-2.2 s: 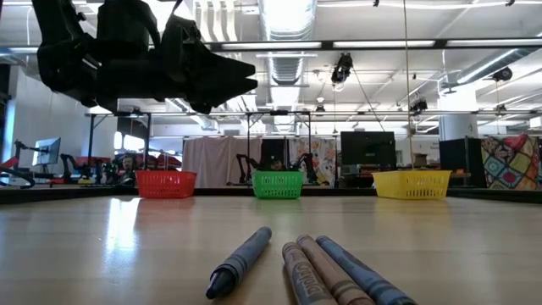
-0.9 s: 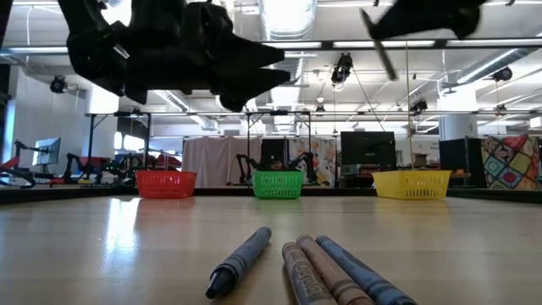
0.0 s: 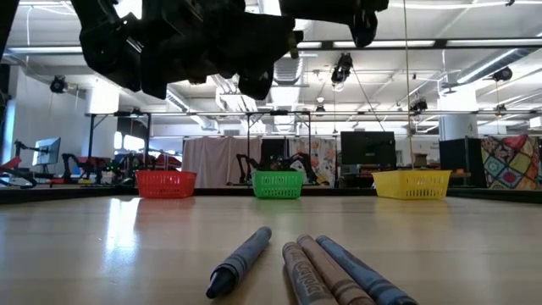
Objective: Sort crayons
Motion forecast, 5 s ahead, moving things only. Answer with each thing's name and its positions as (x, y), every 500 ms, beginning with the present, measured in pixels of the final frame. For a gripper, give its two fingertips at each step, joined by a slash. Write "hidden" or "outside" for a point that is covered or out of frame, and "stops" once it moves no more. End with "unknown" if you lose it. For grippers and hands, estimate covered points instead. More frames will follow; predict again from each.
olive green crayon: (291, 36) (265, 91) (180, 134) hidden hidden hidden hidden hidden hidden hidden hidden
robot's left gripper: (301, 35)/(295, 25) (271, 101)/(272, 101) (170, 149)/(174, 149) (199, 112)/(210, 105) (221, 50)/(220, 48) (216, 52)/(215, 25) (199, 73)/(199, 66) (192, 136)/(195, 121) (194, 136)/(196, 128) (214, 109)/(216, 103) (181, 110)/(181, 103)
robot's right gripper: (283, 14)/(283, 14) (321, 44)/(330, 48) (369, 74)/(382, 78) (375, 64)/(388, 67) (385, 95)/(387, 97) (406, 124)/(412, 137) (439, 140)/(437, 145) (445, 179)/(445, 191) (464, 180)/(459, 184) (422, 169)/(425, 175) (376, 176)/(372, 185)

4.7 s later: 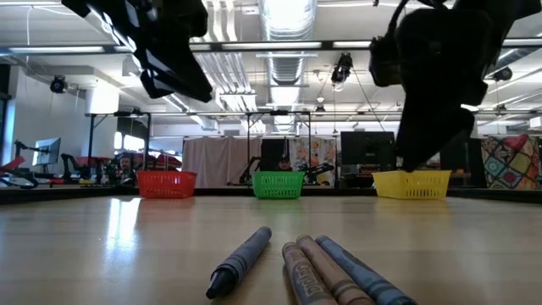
green crayon: hidden hidden hidden hidden hidden (130, 137) (160, 144) hidden hidden hidden hidden
robot's left gripper: (210, 99)/(210, 93) (103, 137)/(104, 131) outside outside outside (81, 154)/(82, 155) (172, 136)/(172, 136) (175, 145)/(183, 144) (109, 153)/(116, 146) outside outside
robot's right gripper: (398, 158)/(405, 171) (352, 182)/(342, 183) (305, 172)/(309, 162) (341, 202)/(341, 188) (342, 203)/(342, 188) (315, 199)/(321, 189) (313, 199)/(322, 192) (311, 193)/(322, 187) (338, 217)/(348, 207) (329, 209)/(340, 201) (328, 207)/(339, 199)

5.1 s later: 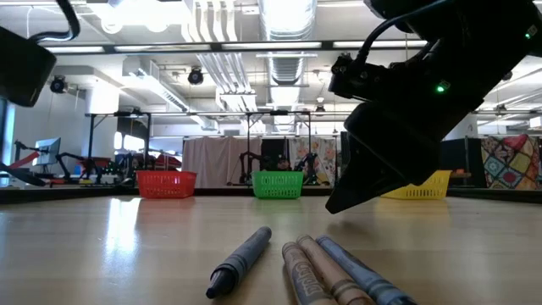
blue-gray crayon: hidden hidden (1, 226) (88, 148) (152, 140) (175, 144) (172, 156) hidden hidden hidden hidden
robot's left gripper: outside outside outside (105, 146)/(106, 146) (169, 135)/(169, 135) (182, 134)/(182, 134) (176, 157)/(179, 156) (175, 159)/(182, 158) (161, 142)/(165, 137) (198, 89)/(199, 81) (256, 124)/(262, 113)
robot's right gripper: (331, 208)/(341, 200) (334, 210)/(343, 201) (335, 211)/(344, 201) (316, 58)/(316, 75) (307, 133)/(314, 142) (302, 114)/(308, 126) (304, 117)/(309, 129) (324, 146)/(331, 152) (318, 145)/(327, 150) outside/(284, 6) (305, 83)/(313, 104)

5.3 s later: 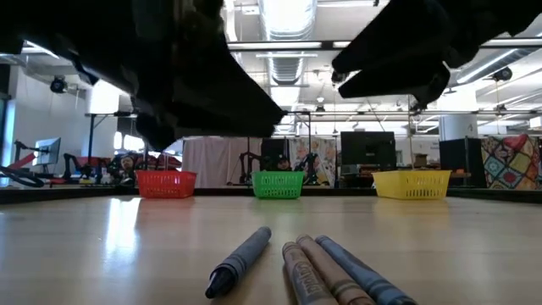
dark blue crayon: (241, 260) (241, 260) (238, 259) (237, 254) (229, 250) (216, 247) (211, 247) (210, 247) (215, 243) (233, 206) (250, 175)
brown crayon: (307, 278) (305, 278) (301, 278) (280, 278) (275, 278) (286, 278) (286, 278) (286, 278) (290, 278) (297, 278) (302, 278)
reddish brown crayon: (334, 274) (334, 274) (331, 274) (327, 274) (326, 274) (326, 274) (326, 274) (326, 274) (334, 274) (343, 274) (351, 274)
blue crayon: (363, 274) (363, 274) (363, 274) (362, 274) (362, 274) (362, 274) (362, 274) (362, 274) (364, 274) (374, 274) (381, 274)
robot's left gripper: (272, 128)/(280, 117) (308, 220)/(323, 216) (326, 204)/(348, 194) (282, 205)/(301, 202) (247, 236)/(264, 236) (226, 241)/(240, 243) (225, 221)/(231, 231) (207, 191)/(185, 202) (193, 265)/(173, 278) (217, 264)/(215, 266) (258, 141)/(258, 141)
robot's right gripper: (334, 74)/(340, 95) (368, 95)/(372, 115) (457, 70)/(448, 103) (520, 99)/(500, 138) outside outside outside outside outside (496, 98)/(480, 129) (400, 32)/(401, 51)

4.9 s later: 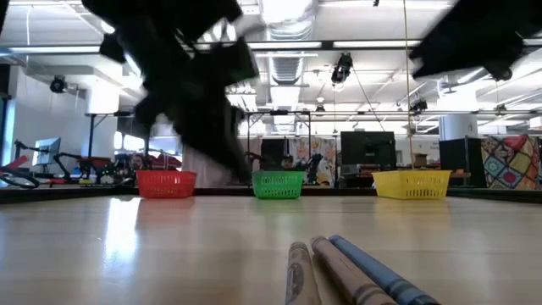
dark blue crayon: (247, 176) (259, 170) (268, 164) hidden hidden hidden hidden hidden hidden hidden hidden
brown crayon: (302, 278) (302, 278) (302, 278) (300, 278) (299, 278) (299, 278) (297, 277) (287, 275) (256, 271) (246, 265) (280, 263)
reddish brown crayon: (351, 274) (351, 274) (351, 274) (351, 274) (351, 274) (351, 274) (353, 275) (366, 276) (387, 268) (399, 246) (328, 198)
blue crayon: (381, 274) (381, 274) (381, 274) (381, 274) (381, 274) (381, 274) (385, 274) (402, 274) (403, 259) (375, 225) (377, 221)
robot's left gripper: (246, 185)/(246, 185) (261, 121)/(261, 121) (266, 172)/(269, 171) (276, 142)/(282, 138) (255, 136)/(256, 127) (280, 140)/(280, 131) (337, 104)/(335, 85) (359, 223)/(338, 220) (338, 293)/outside (315, 289)/(313, 289) (300, 217)/(300, 217)
robot's right gripper: (412, 63)/(415, 79) (387, 61)/(390, 72) (376, 114)/(382, 121) (375, 113)/(383, 118) (375, 137)/(380, 137) (384, 134)/(387, 138) (427, 141)/(426, 147) (437, 167)/(434, 168) (435, 159)/(434, 160) stops

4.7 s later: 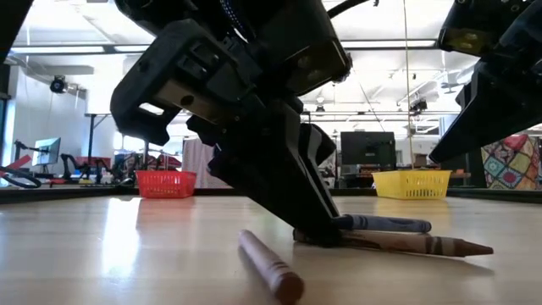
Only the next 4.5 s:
brown crayon: (269, 263) (288, 263) (278, 263) stops
reddish brown crayon: (393, 242) (285, 168) (246, 158) (252, 124) hidden hidden hidden hidden hidden hidden
blue crayon: (375, 224) (378, 219) (408, 210) (422, 206) (428, 203) (431, 202) (435, 201) stops
robot's left gripper: (318, 277)/(318, 278) (268, 177)/(268, 177) (229, 157)/(229, 157) (241, 148)/(241, 148) (244, 129)/(244, 129) (248, 141)/(248, 141) (268, 168)/(273, 167) (271, 149)/(281, 145) (247, 140)/(249, 134) (230, 133)/(227, 124)
robot's right gripper: (436, 159)/(435, 160) (436, 159)/(434, 160) (422, 148)/(422, 149) (445, 184)/(446, 183) (454, 151)/(455, 151) (478, 196)/(478, 196) (466, 192)/(466, 192) (469, 193)/(469, 193) (451, 169)/(455, 167) (449, 170)/(458, 164)

